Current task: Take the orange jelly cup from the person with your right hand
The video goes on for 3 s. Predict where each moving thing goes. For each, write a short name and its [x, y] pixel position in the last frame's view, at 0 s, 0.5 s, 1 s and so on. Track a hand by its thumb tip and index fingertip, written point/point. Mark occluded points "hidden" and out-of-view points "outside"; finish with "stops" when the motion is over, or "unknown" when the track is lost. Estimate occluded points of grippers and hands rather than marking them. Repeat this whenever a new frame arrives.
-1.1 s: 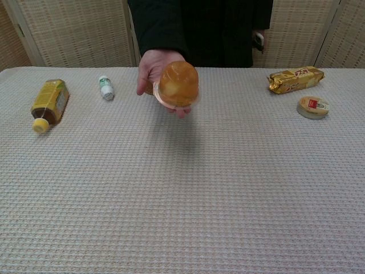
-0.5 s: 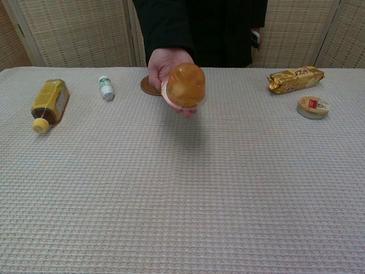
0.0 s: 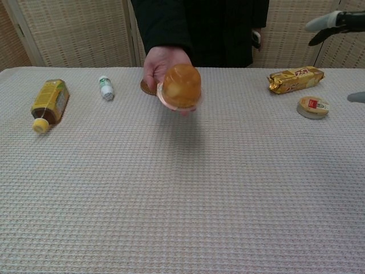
orange jelly cup: [181, 88] [181, 88] [175, 90] [173, 73] [241, 66] [276, 105] [274, 128]
human hand on the left: [154, 92]/[173, 110] [152, 93]/[174, 110] [136, 95]/[168, 112] [129, 94]/[165, 110] [133, 92]/[171, 108] [135, 91]/[175, 108] [134, 91]/[174, 108]
right robot hand: [348, 98]/[306, 27] [212, 102]/[167, 43] [189, 101]/[158, 67] [184, 85]/[157, 54] [251, 79]/[226, 48] [284, 115]/[264, 88] [290, 129]/[267, 92]

